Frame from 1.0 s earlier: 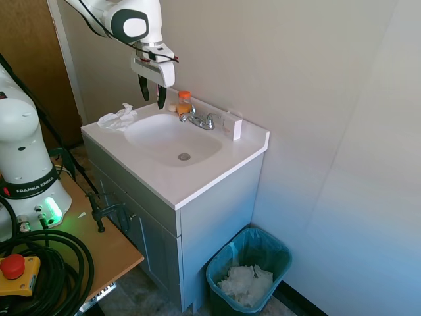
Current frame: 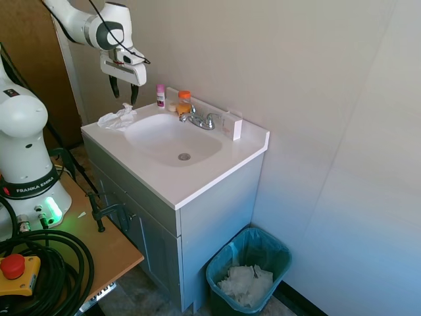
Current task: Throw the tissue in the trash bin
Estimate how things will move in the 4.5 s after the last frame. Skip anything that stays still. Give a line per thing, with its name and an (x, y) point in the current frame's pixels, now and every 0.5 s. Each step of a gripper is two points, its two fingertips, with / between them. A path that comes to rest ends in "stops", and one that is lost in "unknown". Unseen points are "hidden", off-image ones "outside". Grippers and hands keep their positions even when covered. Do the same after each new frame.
crumpled white tissue: (118, 118) (118, 118) (118, 118) (121, 112) (123, 107) (152, 92) (208, 112) (239, 158) (245, 196) (251, 234)
robot gripper: (117, 97)/(133, 105) (115, 111)/(130, 117) (119, 114)/(132, 120) (123, 110)/(132, 114) (128, 106)/(132, 108) (159, 91)/(161, 93) (215, 112)/(217, 114) (246, 147)/(247, 151) (253, 163)/(254, 169) (260, 179)/(261, 187)

